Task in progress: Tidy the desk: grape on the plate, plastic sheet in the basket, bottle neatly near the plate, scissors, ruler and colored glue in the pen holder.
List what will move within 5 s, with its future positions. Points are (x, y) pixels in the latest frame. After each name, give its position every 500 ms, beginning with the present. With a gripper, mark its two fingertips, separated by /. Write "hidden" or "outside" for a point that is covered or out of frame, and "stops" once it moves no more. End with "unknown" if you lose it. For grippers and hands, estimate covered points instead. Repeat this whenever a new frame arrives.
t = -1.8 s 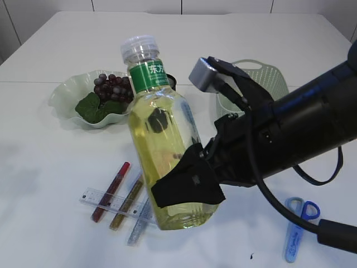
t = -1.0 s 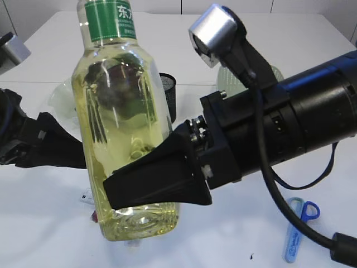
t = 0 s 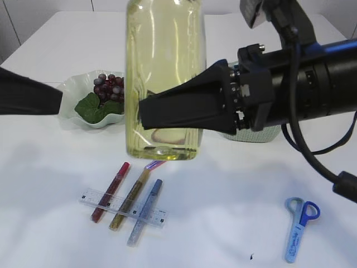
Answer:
bottle of yellow tea: (165, 55) (170, 69) (170, 69) (171, 69) (171, 70) (172, 70) (172, 74) stops
robot's left gripper: (54, 101)/(58, 101) (86, 46)/(83, 26) (108, 41)/(104, 15) (124, 50)/(122, 20) (157, 47)/(157, 15) (173, 62)/(176, 32) (194, 62)/(199, 38) (195, 61)/(199, 42) (195, 59)/(199, 39) (195, 62)/(199, 43) (196, 55)/(200, 36)
robot's right gripper: (142, 113)/(153, 113) (150, 124)/(160, 121) (150, 125)/(160, 121) (150, 125)/(160, 122) (150, 126)/(161, 123) (151, 126)/(161, 124) (152, 129)/(162, 128) (152, 131)/(163, 129) stops

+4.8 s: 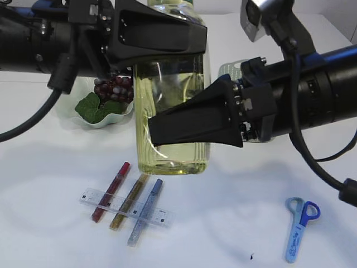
bottle of yellow tea: (172, 74) (172, 72) (172, 72) (172, 75) (171, 79) (169, 83) (157, 84) (142, 87) (134, 96) (118, 105) (83, 117)
robot's left gripper: (195, 59)/(199, 40) (196, 55)/(200, 36) (196, 56)/(200, 36) (195, 59)/(200, 41) (194, 63)/(199, 45) (193, 67)/(198, 50) (182, 71)/(186, 55) (164, 78)/(170, 67) (160, 88)/(166, 79) (144, 106)/(151, 104) (96, 126)/(109, 130)
robot's right gripper: (152, 133)/(163, 131) (150, 133)/(164, 131) (149, 131)/(165, 132) (150, 133)/(168, 136) (150, 134)/(170, 141) (151, 139)/(172, 147) (154, 145)/(175, 152) (164, 173)/(185, 176) (199, 217)/(223, 212) (230, 201)/(256, 191) (259, 200)/(287, 188)

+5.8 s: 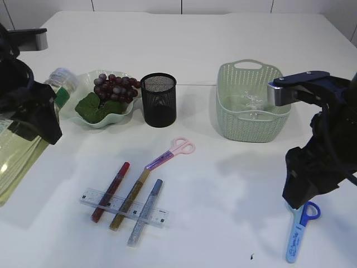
bottle of yellow tea: (25, 137) (12, 137) (17, 117) (17, 103) (18, 90) (23, 84) (26, 88) (32, 98) (47, 107) (62, 110) (68, 112)
robot's left gripper: (28, 135)/(53, 137) (11, 134)/(38, 138) (10, 114)/(38, 118) (4, 98)/(33, 100) (12, 93)/(41, 93) (26, 75)/(51, 75) (19, 71)/(45, 72) (31, 100)/(55, 100) (44, 97)/(67, 97) (63, 98)/(84, 99) (69, 105)/(90, 107)
robot's right gripper: (292, 203)/(320, 186) (303, 197)/(321, 184) (304, 189)/(320, 177) (304, 183)/(326, 169) (300, 179)/(326, 161) (304, 176)/(330, 158) (308, 175)/(333, 156) (312, 173)/(337, 153) (313, 173)/(338, 152) stops

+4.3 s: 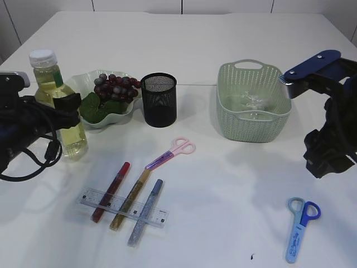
bottle of yellow tea: (60, 109) (66, 111) (72, 114) stops
robot's left gripper: (56, 96)/(78, 97) (68, 105)/(89, 106) (69, 105)/(90, 106) (66, 102)/(92, 104) (63, 92)/(89, 94) (54, 75)/(82, 77) (39, 43)/(68, 45) (11, 24)/(42, 25) (10, 50)/(43, 55) (56, 71)/(86, 82) (127, 89)/(149, 102)
robot's right gripper: (315, 172)/(340, 151) (315, 171)/(340, 150) (315, 171)/(340, 150) (315, 171)/(340, 150) (315, 171)/(340, 150) (315, 171)/(340, 150) (316, 173)/(341, 153) (320, 193)/(348, 174) (312, 201)/(346, 189) (300, 204)/(335, 196) (299, 204)/(334, 196)

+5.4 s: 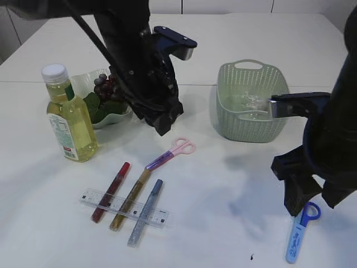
robot's left gripper: (145, 114)/(162, 126) (149, 125)/(164, 136) (162, 138)/(174, 149) (161, 146)/(172, 157) (160, 147)/(171, 159) (158, 152)/(169, 163) (159, 152)/(170, 163) (159, 153)/(170, 164) (160, 153)/(170, 163) (159, 154)/(165, 160) (161, 155)/(164, 159)
robot's right gripper: (293, 211)/(327, 203) (277, 197)/(307, 191) (269, 193)/(298, 188) (269, 190)/(297, 186) stops

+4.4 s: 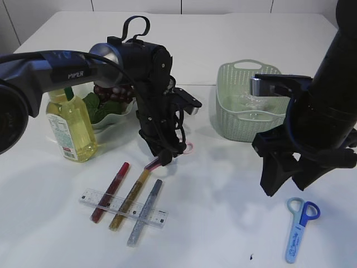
pink scissors: (172, 153) (171, 154) (169, 155) (174, 148) (177, 141) (180, 127) (178, 116) (172, 112) (171, 96) (174, 54) (178, 37)
robot's left gripper: (159, 154)/(166, 161) (160, 155)/(164, 159) (160, 156)/(163, 160) (163, 147)/(167, 150) (167, 144)/(171, 147) (169, 129)/(174, 131) (172, 109)/(177, 111) (157, 121)/(162, 124) (164, 100)/(169, 102) (162, 46)/(168, 48) (171, 45)/(176, 46)

